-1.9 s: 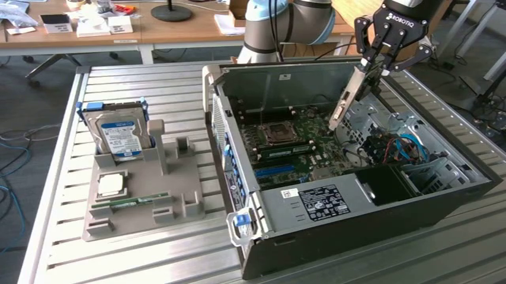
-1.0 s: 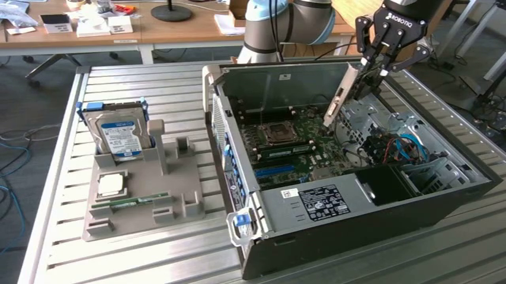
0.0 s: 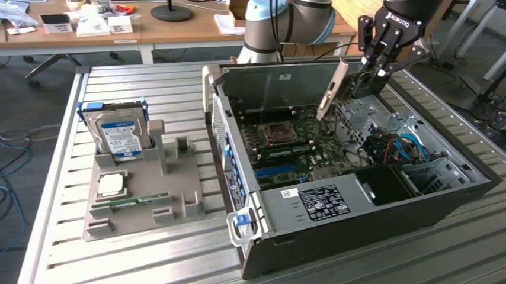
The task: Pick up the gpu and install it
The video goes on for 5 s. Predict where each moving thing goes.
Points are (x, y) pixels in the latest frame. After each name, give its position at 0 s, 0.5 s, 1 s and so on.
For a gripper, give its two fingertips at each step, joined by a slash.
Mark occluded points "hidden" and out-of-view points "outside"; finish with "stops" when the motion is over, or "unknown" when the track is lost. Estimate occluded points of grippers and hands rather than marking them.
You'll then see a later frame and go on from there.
graphics card: (356, 84) (355, 83) (355, 83) (355, 83) (354, 83) (352, 84) (351, 85) (349, 85) (347, 86) (345, 86) (342, 87)
gripper: (367, 73)/(374, 79) (367, 73)/(373, 78) (367, 73)/(373, 78) (368, 72)/(374, 78) (367, 73)/(373, 79) (366, 74)/(372, 79) (362, 74)/(368, 80) (361, 75)/(366, 81) (360, 76)/(365, 81) (356, 76)/(360, 82) (353, 77)/(358, 82)

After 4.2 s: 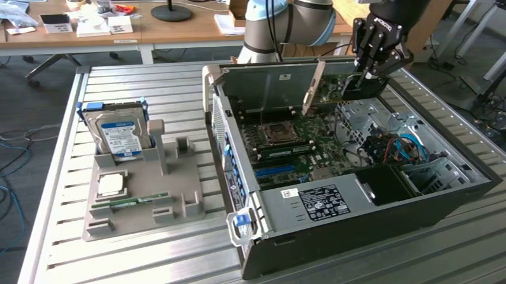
graphics card: (346, 86) (344, 86) (341, 87) (338, 87) (335, 89) (332, 91) (329, 93) (326, 95) (323, 97) (322, 100) (321, 102)
gripper: (359, 76)/(364, 81) (354, 76)/(358, 82) (353, 77)/(358, 82) (350, 77)/(355, 83) (342, 78)/(347, 84) (340, 79)/(345, 85) (336, 85)/(340, 91) (335, 87)/(339, 93) (334, 88)/(338, 94) (333, 92)/(337, 98) (332, 93)/(336, 99)

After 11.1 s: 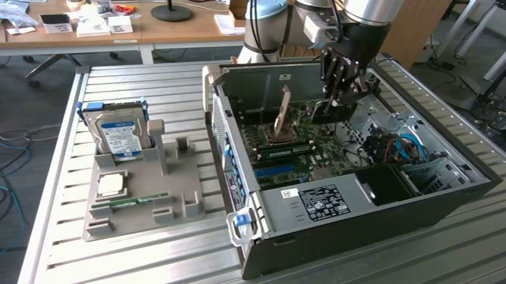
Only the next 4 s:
graphics card: (315, 112) (313, 114) (312, 116) (312, 117) (312, 118) (312, 119) (310, 121) (309, 123) (308, 125)
gripper: (328, 102)/(332, 108) (326, 105)/(330, 111) (325, 107)/(328, 113) (325, 108)/(328, 114) (324, 108)/(328, 114) (324, 109)/(328, 115) (323, 112)/(327, 118) (322, 114)/(326, 120) (320, 115)/(324, 122)

